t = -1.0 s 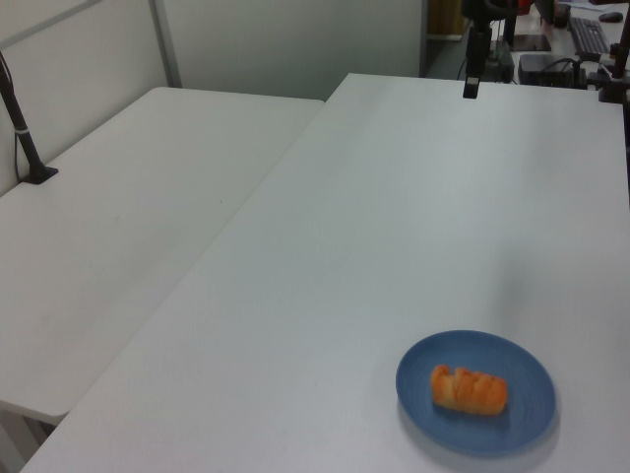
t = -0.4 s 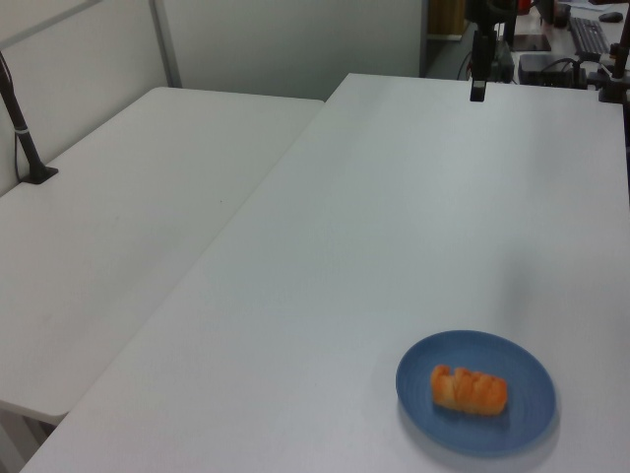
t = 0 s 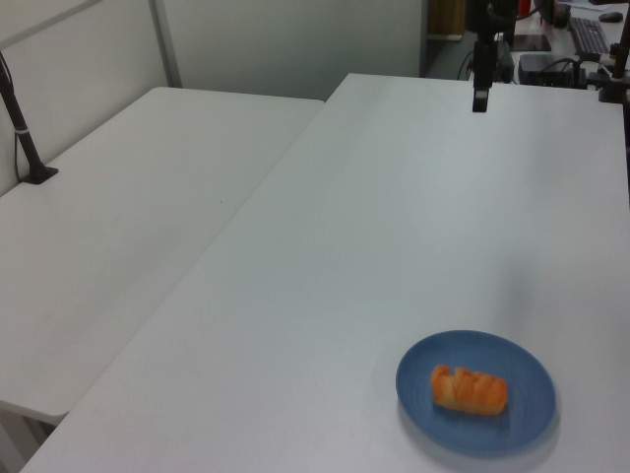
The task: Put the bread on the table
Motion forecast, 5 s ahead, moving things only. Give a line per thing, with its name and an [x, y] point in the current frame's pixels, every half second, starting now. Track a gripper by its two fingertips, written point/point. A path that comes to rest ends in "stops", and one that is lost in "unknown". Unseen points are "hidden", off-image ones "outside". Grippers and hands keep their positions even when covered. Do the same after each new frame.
golden bread roll: [469, 391] [469, 391] [469, 391] [469, 391] [469, 391] [469, 391] [468, 389] [450, 367] [391, 325] [314, 296] [279, 317]
gripper: [481, 97]/[479, 115] [490, 149]/[498, 171] [494, 225]/[503, 256] [479, 319]/[481, 359] [469, 356]/[470, 399] [468, 367]/[470, 410] [470, 381]/[471, 407] [458, 368]/[458, 385] [400, 317]/[398, 330] [318, 295]/[314, 306] [282, 316]/[278, 328]

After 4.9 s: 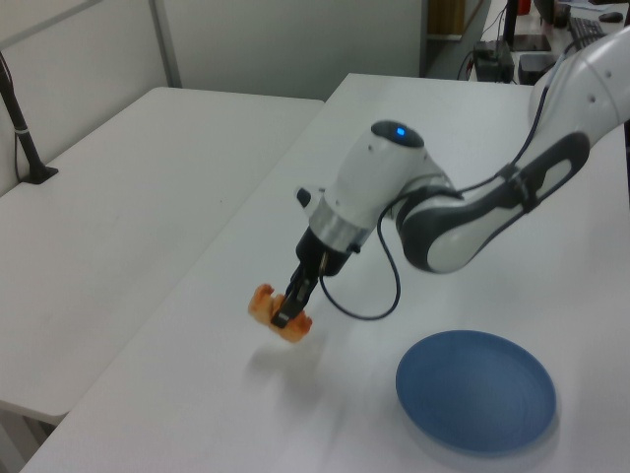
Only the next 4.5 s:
golden bread roll: [280, 314] [275, 338] [274, 344] stops
gripper: [284, 311]/[279, 323] [279, 335]/[274, 350] [282, 326]/[275, 358] [281, 293]/[271, 326] [355, 198]/[341, 225] [450, 118]/[434, 139] [519, 80]/[499, 99] [501, 84]/[482, 102] [475, 78]/[463, 94] [469, 78]/[461, 92]

